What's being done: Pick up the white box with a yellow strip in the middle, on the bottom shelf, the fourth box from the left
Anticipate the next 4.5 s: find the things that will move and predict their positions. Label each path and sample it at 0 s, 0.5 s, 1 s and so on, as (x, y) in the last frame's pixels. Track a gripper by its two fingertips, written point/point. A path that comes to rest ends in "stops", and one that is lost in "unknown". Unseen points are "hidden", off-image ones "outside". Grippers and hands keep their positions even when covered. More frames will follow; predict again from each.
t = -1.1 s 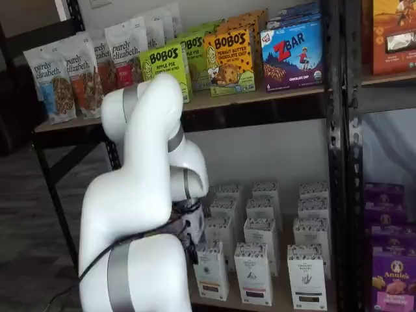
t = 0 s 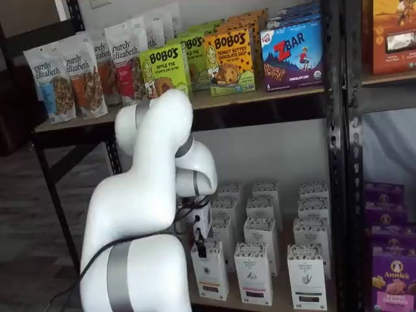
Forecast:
white box with yellow strip: (211, 271) (211, 271) (211, 271) (211, 271) (209, 272) (208, 273) (207, 275) (204, 279) (203, 278) (202, 270)
gripper: (202, 250)/(208, 232) (206, 251)/(212, 234) (207, 255)/(213, 238) (208, 257)/(213, 243) (209, 258)/(213, 246) (208, 258)/(211, 248) (206, 261)/(210, 251) (202, 265)/(206, 255) (200, 264)/(203, 252) (197, 253)/(201, 241)

